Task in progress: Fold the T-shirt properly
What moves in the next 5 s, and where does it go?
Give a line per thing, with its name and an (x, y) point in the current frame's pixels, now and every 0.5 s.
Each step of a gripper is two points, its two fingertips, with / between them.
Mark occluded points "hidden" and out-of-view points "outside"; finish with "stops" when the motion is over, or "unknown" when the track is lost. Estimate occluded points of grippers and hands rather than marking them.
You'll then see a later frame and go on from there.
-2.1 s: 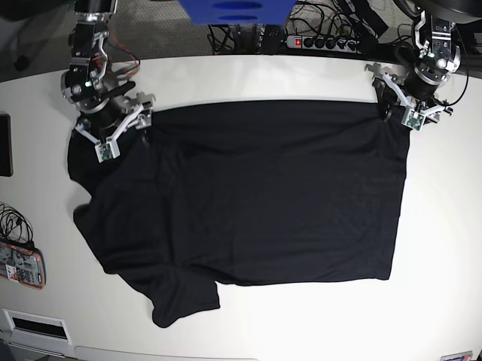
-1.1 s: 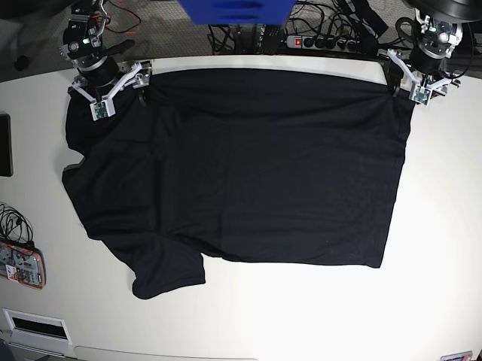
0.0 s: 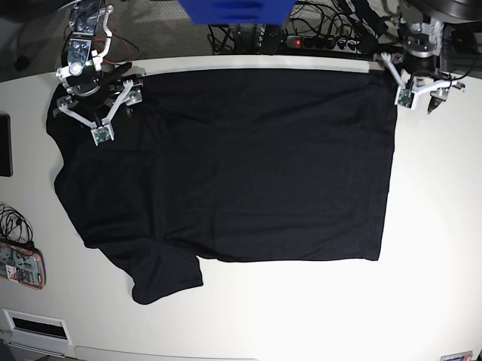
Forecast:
robot's left gripper: (427, 119)/(404, 110) (425, 142)/(401, 135) (416, 165)/(393, 156) (380, 179)/(357, 167) (371, 183)/(366, 180) (375, 231)/(374, 230) (378, 267)/(378, 266) (406, 256)/(405, 256) (403, 245)/(393, 245) (403, 255)/(390, 257) (376, 251)/(362, 251)
robot's right gripper: (117, 105)/(79, 115) (114, 117)/(76, 127) (99, 154)/(59, 167) (111, 160)/(77, 183) (105, 175)/(69, 196) (107, 232)/(82, 242) (126, 227)/(104, 238) (136, 226)/(114, 238) (146, 218)/(124, 231) (148, 203)/(127, 216) (147, 203)/(126, 216)

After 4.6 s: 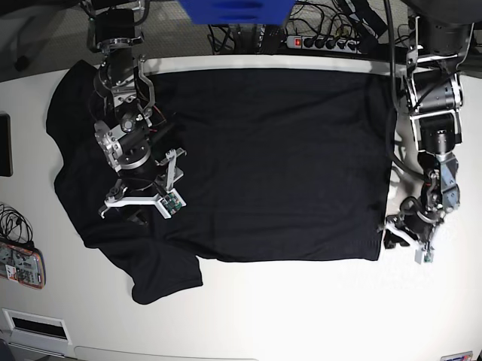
robot's left gripper: (401, 251)/(388, 253) (378, 251)/(365, 251) (396, 257)/(383, 256) (400, 241)/(387, 241) (370, 244)/(356, 245) (370, 239)/(369, 239) (369, 239)/(368, 239) (369, 234)/(369, 235) stops
robot's right gripper: (148, 203)/(127, 216) (147, 203)/(125, 216) (147, 203)/(126, 216) (147, 203)/(126, 216) (147, 203)/(126, 216) (147, 204)/(126, 217) (131, 247)/(110, 258) (135, 265)/(112, 268) (149, 253)/(128, 255) (150, 255)/(129, 255) (151, 245)/(130, 245)

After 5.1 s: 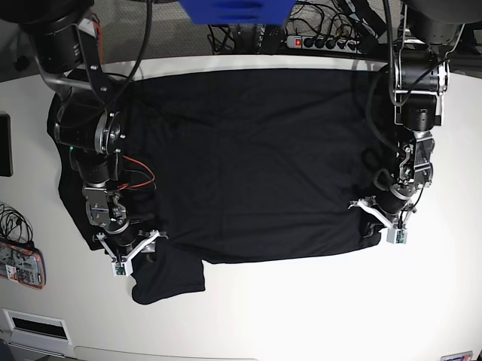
black T-shirt: (222, 168) (222, 168) (222, 166) (222, 164) (222, 162) (224, 163) (224, 158) (221, 153) stops
robot's left gripper: (367, 232)/(366, 232) (367, 230)/(366, 230) (369, 225)/(368, 225) (368, 215)/(367, 215) (374, 218)/(373, 218) (386, 228)/(385, 228) (383, 230)/(382, 230) (385, 222)/(384, 222) (385, 204)/(384, 204) stops
robot's right gripper: (151, 243)/(132, 243) (140, 242)/(139, 242) (136, 236)/(135, 236) (135, 236)/(134, 236) (127, 256)/(126, 256) (127, 251)/(126, 251) (122, 248)/(121, 248) (97, 250)/(96, 250) (103, 223)/(102, 223) (137, 245)/(122, 248) (144, 259)/(127, 262)

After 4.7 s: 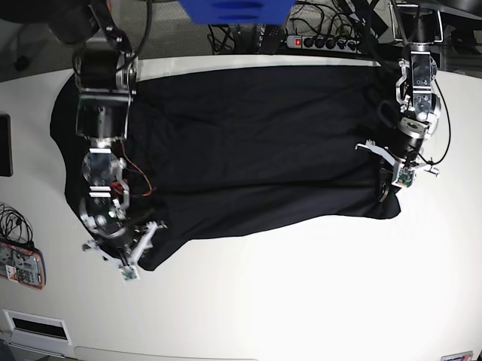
black T-shirt: (220, 153) (219, 153) (218, 153) (219, 152) (220, 148) (227, 135) (225, 126) (221, 120) (218, 115) stops
robot's left gripper: (385, 205)/(384, 204) (382, 204)/(381, 204) (381, 204)/(380, 204) (384, 207)/(383, 207) (384, 213)/(383, 212) (396, 176)/(395, 176) (406, 154)/(405, 154) (405, 130)/(404, 129) (396, 106)/(394, 105) stops
robot's right gripper: (133, 244)/(119, 247) (151, 263)/(134, 265) (150, 246)/(144, 247) (142, 236)/(141, 236) (111, 240)/(110, 240) (113, 197)/(112, 198) (113, 183)/(112, 183) (113, 145)/(112, 145) (108, 129)/(107, 129) (113, 119)/(101, 120) (117, 119)/(97, 121)

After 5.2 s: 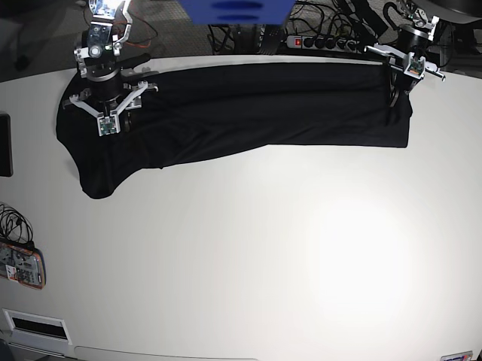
black T-shirt: (219, 115) (223, 116) (227, 117) (231, 118) (234, 119) (234, 119) (234, 119) (236, 119) stops
robot's left gripper: (395, 108)/(394, 107) (396, 115)/(386, 111) (430, 131)/(420, 129) (425, 126)/(415, 122) (441, 129)/(409, 116) (436, 160)/(390, 150) (352, 169)/(309, 153) (373, 149)/(330, 135) (404, 142)/(360, 135) (409, 143)/(368, 137) (415, 146)/(375, 141)
robot's right gripper: (117, 119)/(97, 121) (117, 119)/(96, 120) (108, 127)/(87, 129) (108, 132)/(87, 133) (108, 133)/(87, 134) (134, 155)/(112, 158) (135, 174)/(113, 177) (132, 198)/(111, 200) (137, 181)/(116, 183) (103, 158)/(85, 158) (79, 179)/(58, 178)

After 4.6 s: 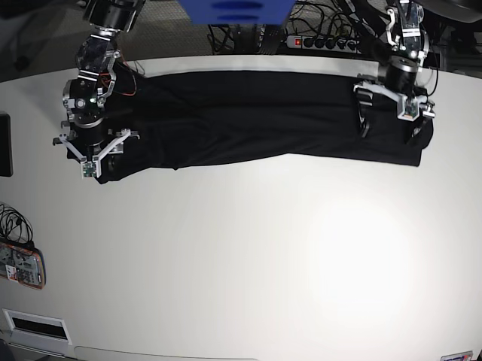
black T-shirt: (241, 120) (239, 120) (237, 120) (237, 120) (237, 120) (238, 121) (243, 122) (253, 140) (257, 158) (258, 166) (257, 164)
robot's left gripper: (411, 145)/(370, 139) (415, 147)/(375, 142) (412, 149)/(371, 140) (420, 138)/(379, 130) (401, 149)/(388, 146) (402, 155)/(391, 154) (402, 152)/(391, 151) (413, 163)/(403, 162) (412, 181)/(402, 180) (414, 184)/(405, 183) (406, 173)/(396, 171)
robot's right gripper: (102, 157)/(84, 157) (79, 177)/(58, 176) (96, 146)/(76, 146) (94, 150)/(73, 150) (93, 150)/(72, 150) (94, 149)/(73, 149) (124, 122)/(106, 121) (128, 135)/(111, 133) (134, 171)/(117, 170) (130, 178)/(113, 176) (120, 209)/(99, 209)

